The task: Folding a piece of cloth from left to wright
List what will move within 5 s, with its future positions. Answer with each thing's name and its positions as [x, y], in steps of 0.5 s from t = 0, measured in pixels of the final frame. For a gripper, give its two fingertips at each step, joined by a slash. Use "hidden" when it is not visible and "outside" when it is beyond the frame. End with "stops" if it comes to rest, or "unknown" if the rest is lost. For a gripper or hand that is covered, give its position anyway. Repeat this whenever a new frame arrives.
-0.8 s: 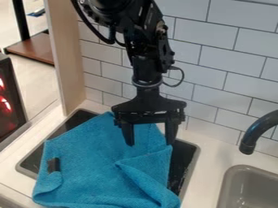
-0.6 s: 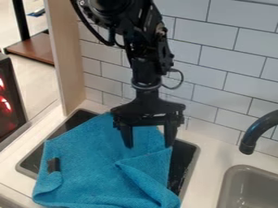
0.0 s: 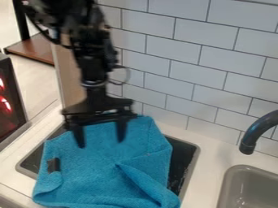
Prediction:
blue cloth: [109, 167] [109, 167] [109, 167] [107, 166] [105, 165] [105, 166] [111, 167] [123, 170] [128, 171] [130, 172] [132, 173]
black robot gripper: [82, 147]/[120, 142] [45, 154]/[81, 144] [42, 157]/[76, 146] [43, 158]/[68, 149] [46, 158]/[58, 151] [54, 147]/[65, 142] [78, 139]/[88, 135] [126, 134]/[136, 131] [137, 140]/[151, 138] [138, 148]/[160, 146] [139, 156]/[168, 155]

